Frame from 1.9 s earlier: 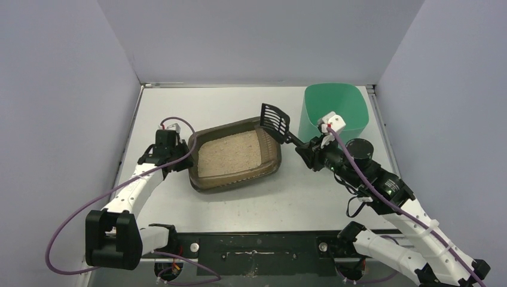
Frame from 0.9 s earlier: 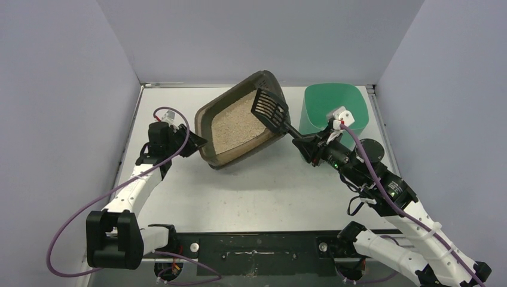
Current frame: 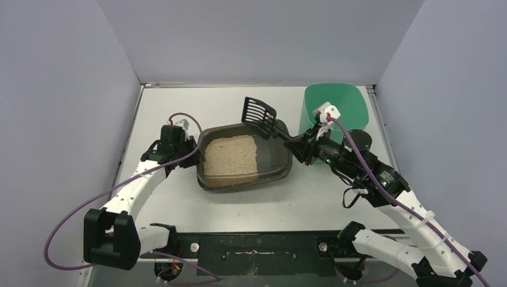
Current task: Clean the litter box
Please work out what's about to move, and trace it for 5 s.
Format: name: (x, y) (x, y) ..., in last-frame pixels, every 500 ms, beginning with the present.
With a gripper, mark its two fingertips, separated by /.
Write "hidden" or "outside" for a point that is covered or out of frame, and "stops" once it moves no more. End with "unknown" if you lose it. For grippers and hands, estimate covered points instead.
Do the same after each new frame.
dark litter box with sand: (244, 156) (241, 173) (248, 174) (249, 173) (248, 174) (247, 175) (243, 176) stops
black slotted litter scoop: (268, 124) (266, 154) (271, 170) (270, 181) (262, 184) (251, 183) (240, 181) (237, 177) (239, 171) (244, 165) (249, 167)
robot's right gripper: (285, 142)/(289, 139) (282, 164)/(285, 162) (287, 173)/(290, 172) (284, 182)/(287, 182) (274, 184)/(277, 184) (255, 186)/(257, 187) (239, 185)/(241, 186) (238, 180)/(240, 181) (245, 177)/(247, 178) (254, 171)/(255, 173) (263, 178)/(264, 179)

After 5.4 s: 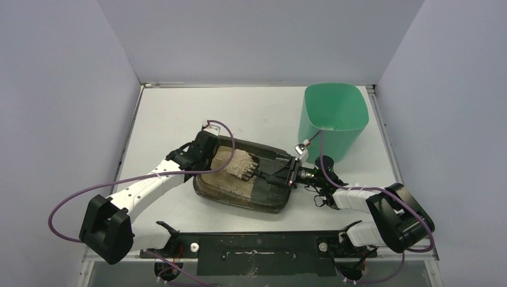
black slotted litter scoop: (253, 170) (255, 168) (255, 169) (258, 168) (258, 167) (258, 168) (259, 168) (261, 168) (258, 167) (259, 162) (266, 147)
robot's left gripper: (201, 161)/(204, 162) (201, 154)/(211, 156) (196, 151)/(213, 154) (191, 149)/(215, 153) stops
robot's right gripper: (266, 179)/(267, 180) (267, 178)/(267, 179) (268, 180)/(269, 181) (273, 177)/(273, 179) (274, 178)/(274, 179) (274, 179)/(274, 180) (274, 179)/(275, 180) (274, 179)/(274, 180) (274, 179)/(274, 181) (274, 177)/(275, 178) (279, 164)/(280, 165)

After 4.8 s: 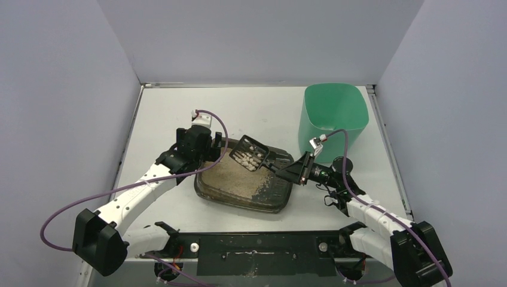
black slotted litter scoop: (260, 159) (274, 131) (298, 106) (325, 99) (330, 99) (335, 99) (340, 100) (342, 105) (333, 108) (330, 111) (329, 116)
robot's right gripper: (276, 172)/(276, 173) (287, 147)/(288, 148) (305, 127)/(306, 129) (326, 120)/(328, 122) (348, 124)/(352, 126) (349, 126)/(354, 125) (351, 122)/(356, 119) (350, 122)/(354, 119) (342, 127)/(346, 124) (344, 122)/(348, 118) (333, 132)/(337, 128)

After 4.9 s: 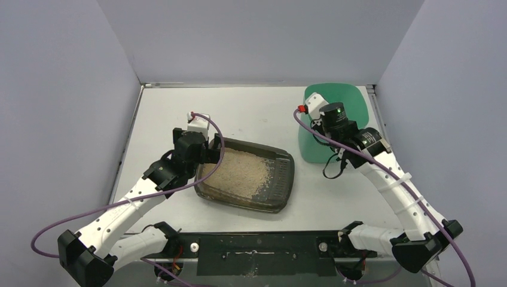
dark litter box with sand: (244, 175) (244, 175) (244, 175) (244, 175) (244, 175) (244, 173) (241, 162) (235, 161) (234, 160) (236, 165) (236, 168)
black slotted litter scoop: (330, 116) (326, 117) (329, 93) (295, 109) (275, 142) (269, 160) (267, 164) (267, 159) (264, 164) (262, 169) (259, 171)
robot's left gripper: (190, 143)/(216, 147) (189, 143)/(216, 147) (189, 144)/(215, 148) (189, 153)/(215, 156) (192, 167)/(214, 168) (198, 170)/(202, 171) (196, 155)/(199, 156) (189, 142)/(192, 143) (188, 138)/(191, 139) (191, 144)/(194, 145) (192, 149)/(195, 151)
robot's right gripper: (335, 130)/(339, 126) (331, 130)/(335, 127) (343, 115)/(348, 112) (311, 124)/(315, 121) (291, 154)/(294, 151) (284, 170)/(287, 167) (284, 173)/(287, 170) (283, 168)/(286, 166) (281, 173)/(283, 171) (278, 176)/(280, 175) (274, 176)/(276, 177)

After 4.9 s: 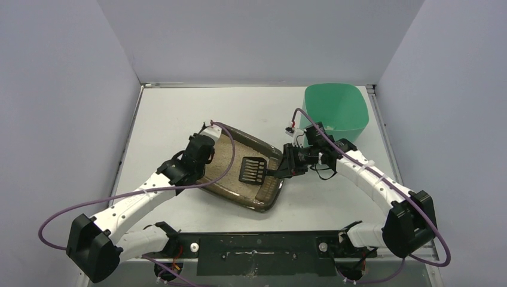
dark litter box with sand: (237, 167) (235, 170) (236, 180) stops
black slotted litter scoop: (261, 171) (253, 170) (234, 165) (227, 163) (233, 166) (245, 172) (256, 175) (251, 168) (228, 161) stops
robot's left gripper: (192, 148)/(195, 149) (189, 152)/(193, 153) (192, 157)/(195, 159) stops
robot's right gripper: (276, 176)/(279, 176) (266, 173)/(269, 175) (245, 170)/(247, 171) (236, 166)/(238, 168) (244, 170)/(246, 171) (261, 182)/(264, 183) (274, 178)/(277, 180) (266, 174)/(269, 175) (244, 166)/(246, 167) (240, 167)/(241, 168) (242, 170)/(242, 171)

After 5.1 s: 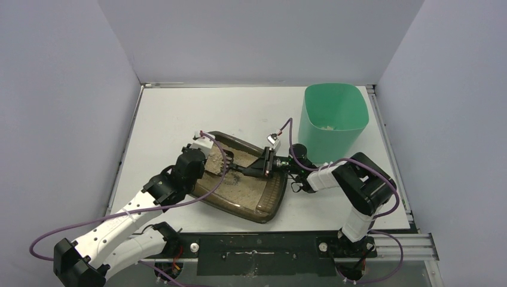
black slotted litter scoop: (228, 163) (232, 165) (239, 164) (242, 162) (243, 163) (245, 165) (246, 167) (247, 168) (249, 164) (258, 153) (265, 145)
robot's left gripper: (192, 157)/(196, 158) (189, 156)/(193, 157) (188, 155)/(192, 156) (192, 157)/(196, 158) (193, 157)/(197, 158) (196, 159)/(199, 160) (197, 160)/(200, 161) (197, 161)/(201, 162) (199, 162)/(202, 163) (202, 149)/(210, 151) (198, 147)/(214, 150)
robot's right gripper: (243, 171)/(244, 172) (251, 173)/(252, 174) (258, 175)/(258, 176) (260, 173)/(260, 173) (262, 174)/(262, 175) (264, 176)/(265, 177) (265, 176)/(266, 177) (266, 178)/(266, 179) (269, 174)/(269, 175) (273, 168)/(274, 169) (291, 148)/(292, 149)

